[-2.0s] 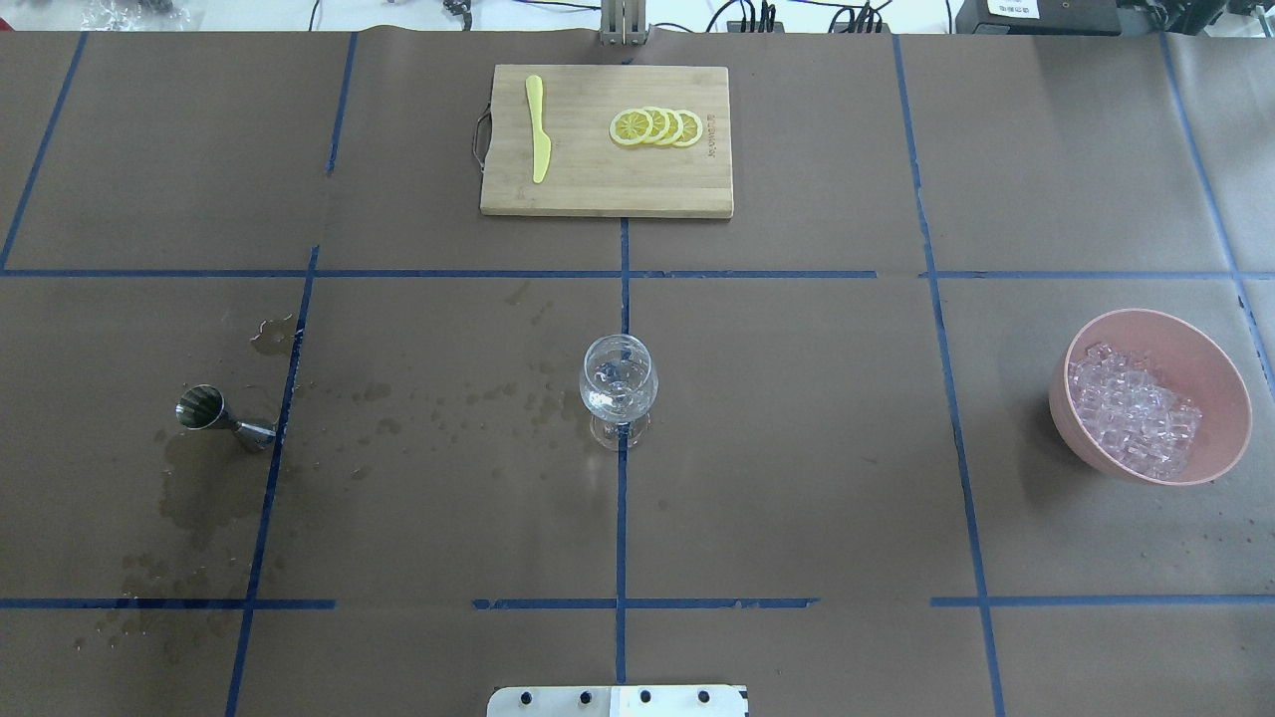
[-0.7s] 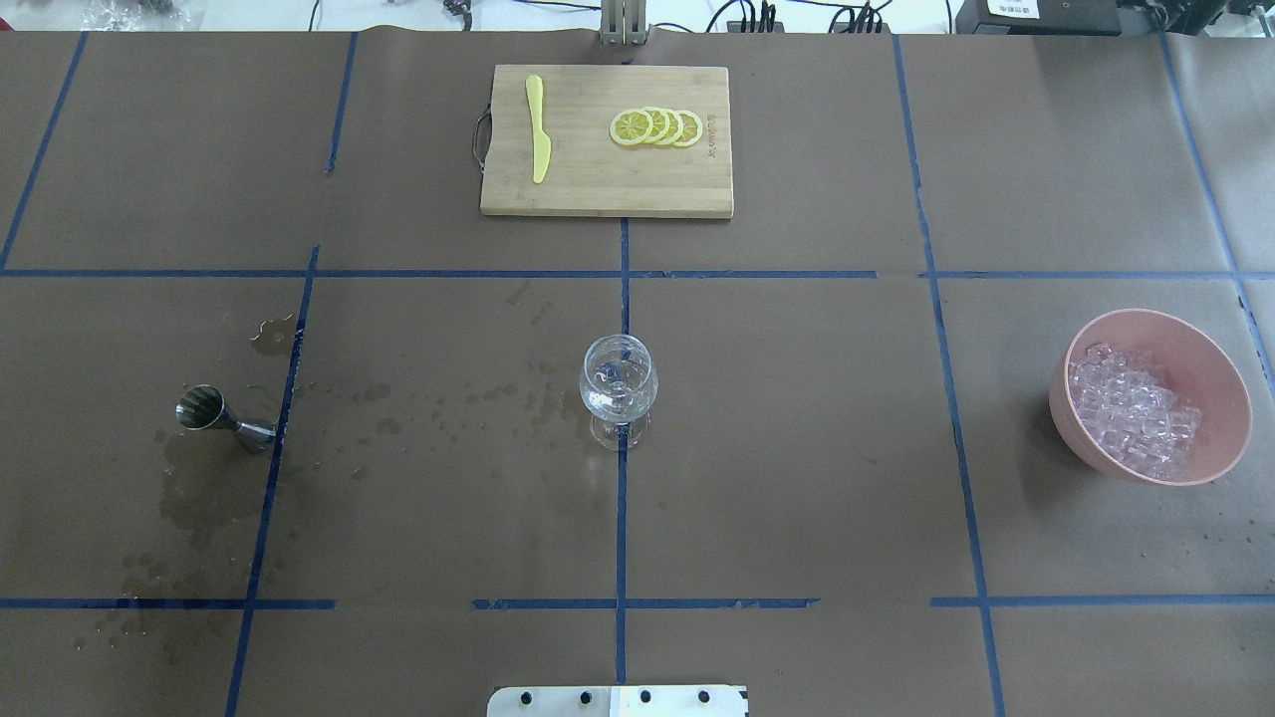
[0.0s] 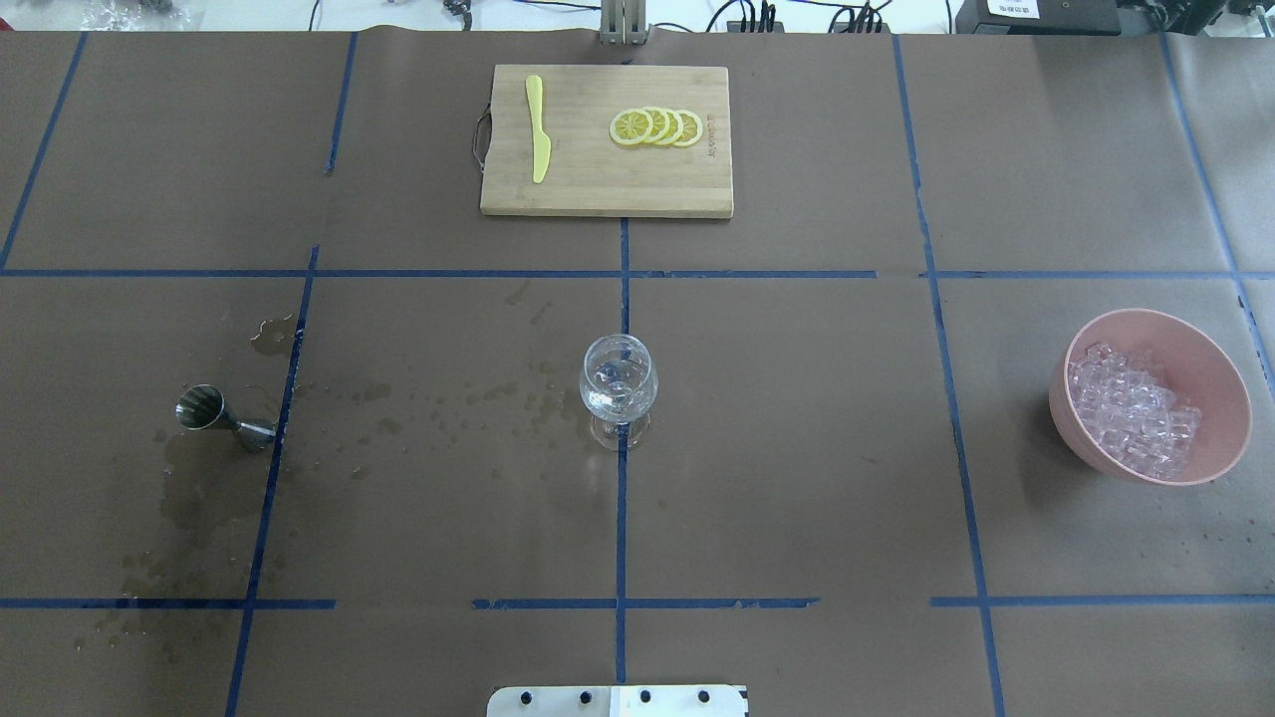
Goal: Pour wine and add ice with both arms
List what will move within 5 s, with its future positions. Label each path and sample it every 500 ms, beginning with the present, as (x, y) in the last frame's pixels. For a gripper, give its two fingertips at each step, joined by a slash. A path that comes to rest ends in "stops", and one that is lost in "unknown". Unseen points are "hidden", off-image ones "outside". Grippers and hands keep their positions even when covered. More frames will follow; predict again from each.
robot's left gripper: outside outside outside outside/(33, 240) (87, 266)/(163, 294) (132, 336)/(212, 359) (154, 388)/(233, 407) (177, 409)/(253, 425) (195, 415)/(269, 428) (205, 408)/(260, 418) (221, 406)/(251, 411)

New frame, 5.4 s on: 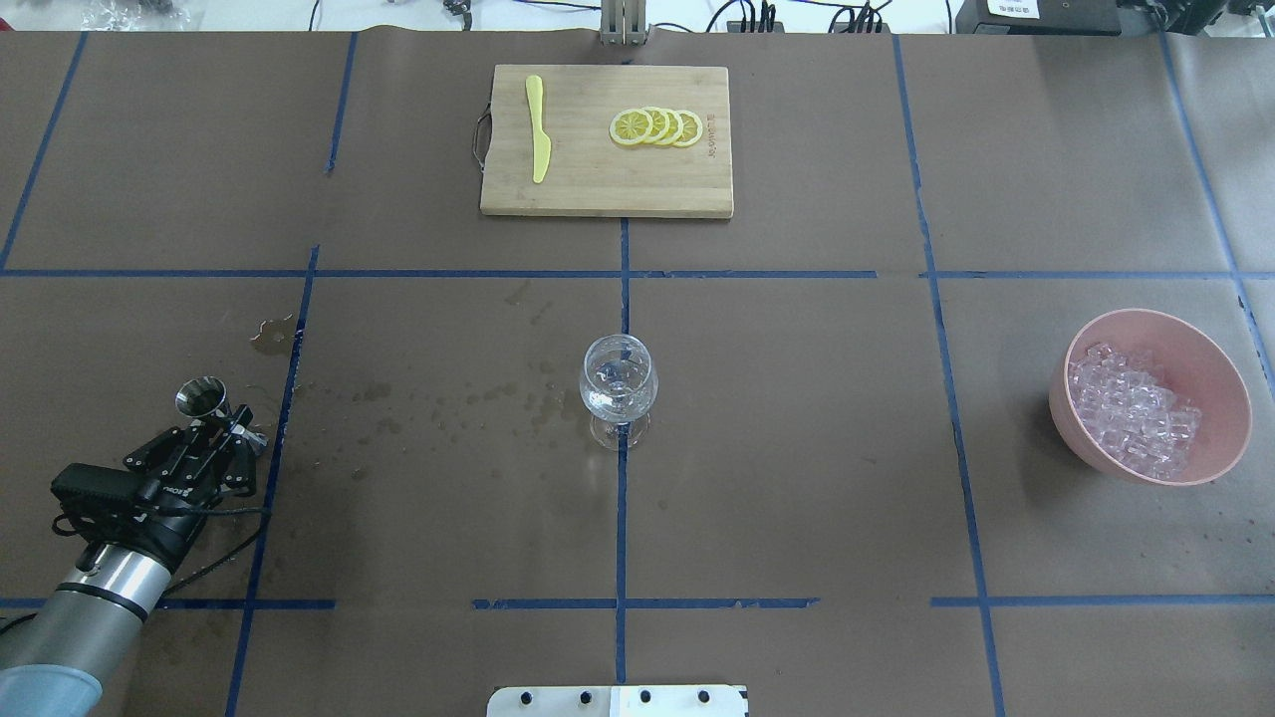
steel jigger: (221, 412) (215, 403) (208, 394) (266, 378) (331, 359) (446, 331) (501, 328) (525, 331) (542, 334) (558, 337) (554, 337)
robot's left gripper: (227, 407)/(246, 410) (228, 402)/(244, 405) (220, 388)/(237, 393) (278, 367)/(296, 375) (337, 345)/(355, 353) (442, 314)/(462, 323) (492, 316)/(511, 326) (518, 315)/(535, 326) (530, 320)/(545, 332) (545, 318)/(559, 331) (547, 316)/(558, 329)

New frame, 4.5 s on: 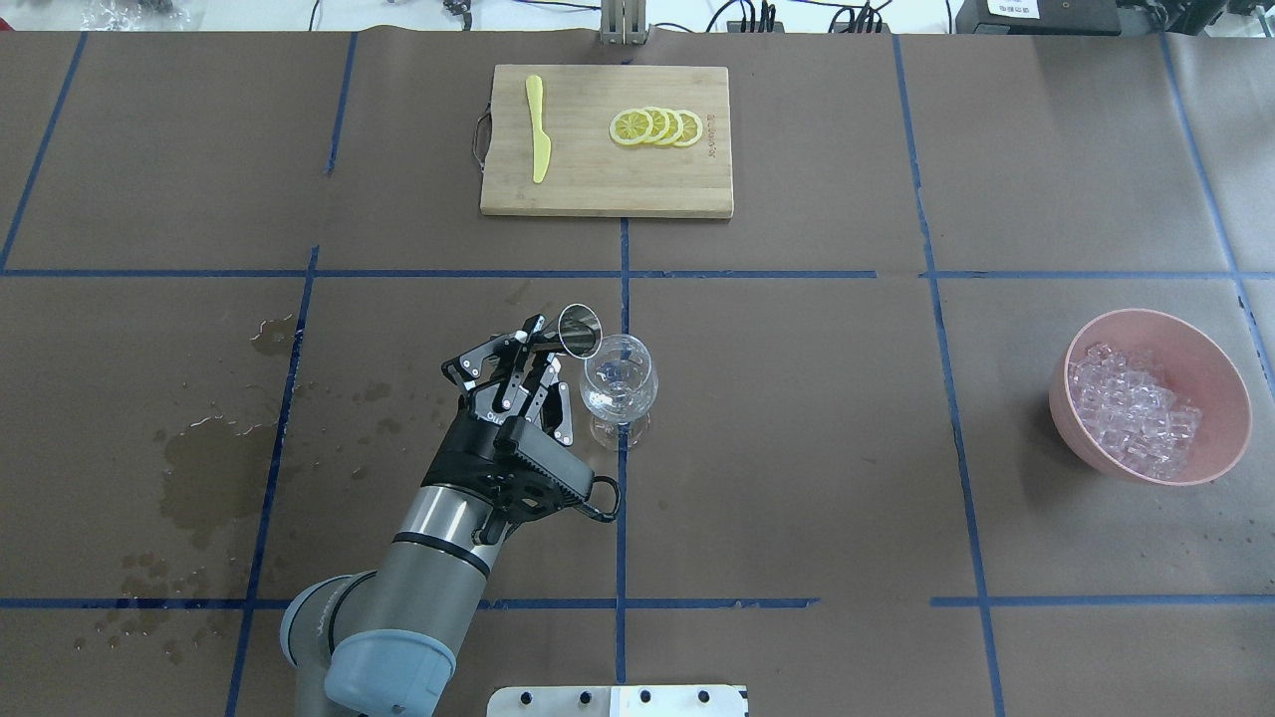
steel jigger: (558, 337) (554, 337) (548, 332) (541, 328) (534, 323) (534, 322) (536, 321) (534, 317) (522, 310) (490, 308) (334, 339)
robot's left gripper: (545, 318)/(559, 331) (547, 316)/(558, 330) (540, 308)/(549, 322) (538, 299)/(546, 312) (532, 295)/(538, 308) (531, 294)/(535, 307) (537, 292)/(539, 305) (535, 289)/(540, 302) (522, 278)/(533, 291) (465, 282)/(479, 295) (339, 308)/(357, 321)

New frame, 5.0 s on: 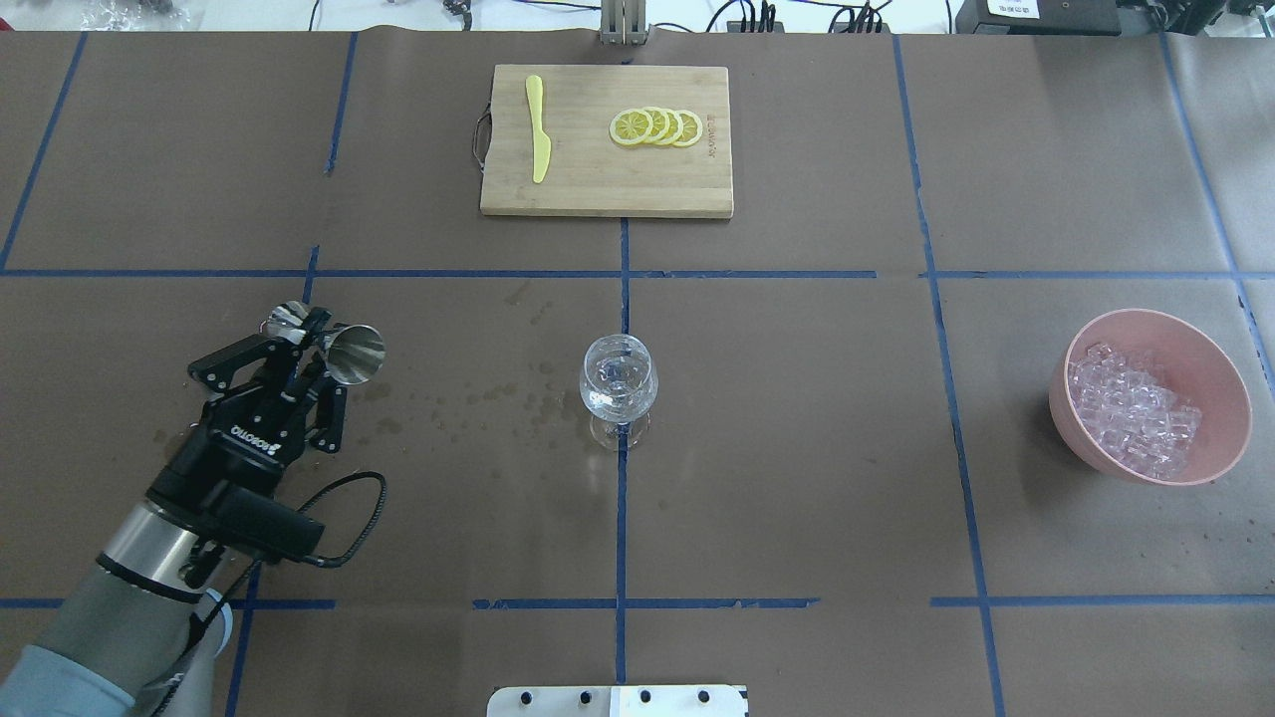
steel jigger: (327, 341) (169, 366) (110, 384) (110, 396) (114, 405) (126, 411) (159, 419) (187, 423) (204, 427) (212, 428) (214, 429)
robot's left gripper: (332, 309)/(349, 322) (171, 335)/(191, 348) (117, 352)/(138, 366) (128, 376)/(147, 389) (130, 391)/(148, 403) (143, 400)/(159, 411) (182, 411)/(196, 419) (207, 415)/(220, 423) (230, 419)/(243, 427) stops

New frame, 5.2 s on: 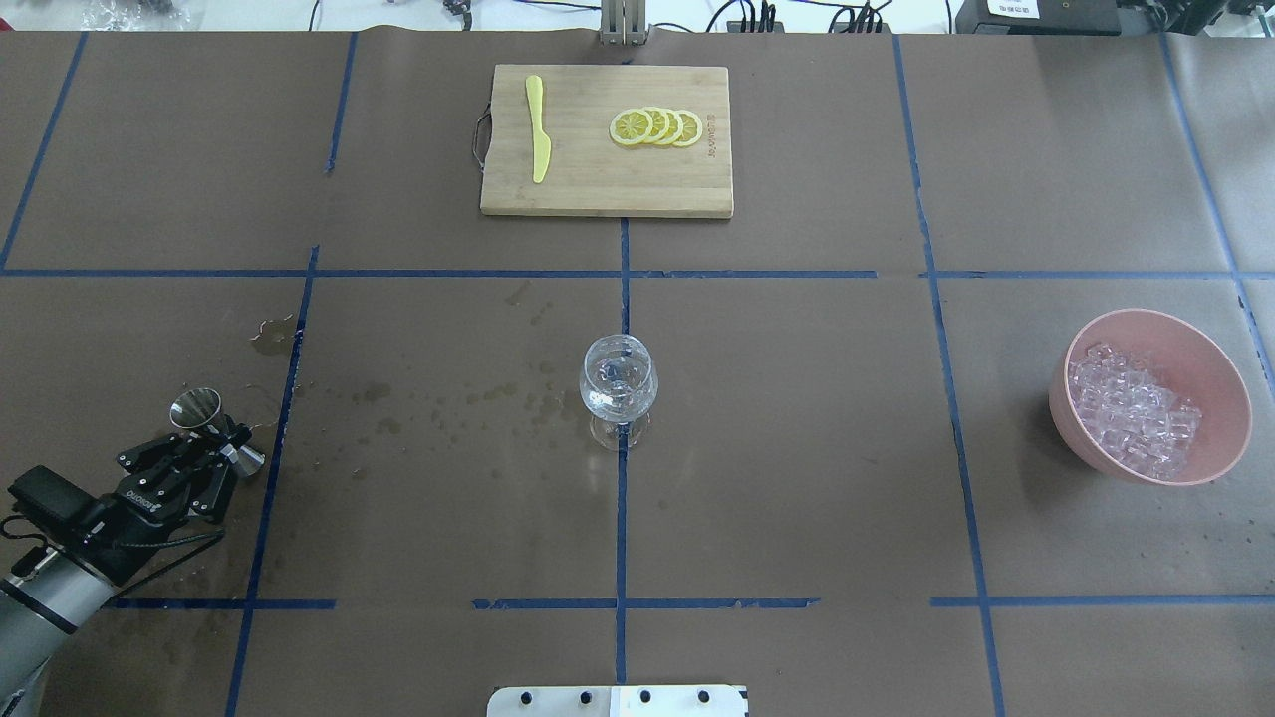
robot's left gripper: (233, 422)/(247, 429) (233, 422)/(247, 429) (234, 422)/(248, 429) (235, 424)/(248, 431) (234, 426)/(248, 434) (221, 422)/(253, 438) (202, 419)/(256, 447) (191, 411)/(252, 441) (189, 395)/(252, 427) (166, 382)/(231, 418) (157, 301)/(221, 347)

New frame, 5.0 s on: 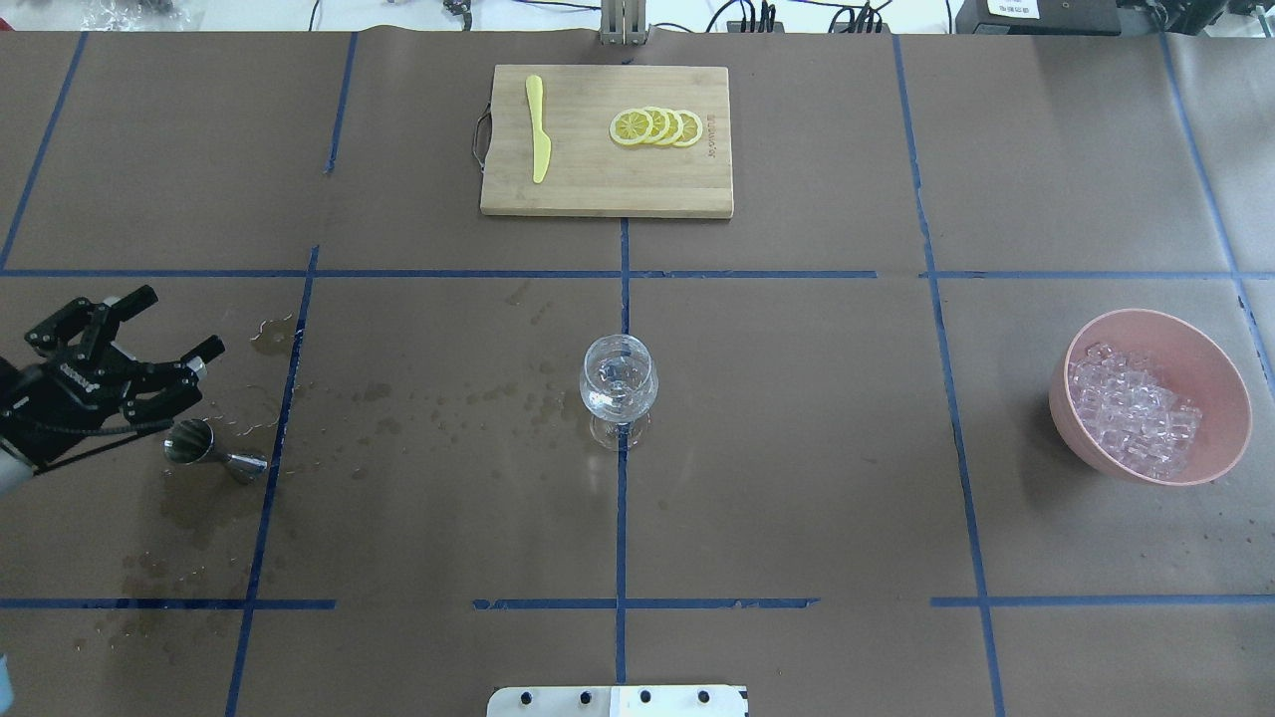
robot's left gripper: (157, 294)/(221, 341) (104, 155)/(169, 208) outside/(29, 160) outside outside outside outside outside stops
robot's right gripper: outside outside outside outside outside outside outside outside (1152, 354)/(1231, 357) (1118, 386)/(1185, 386) (1115, 402)/(1171, 401)

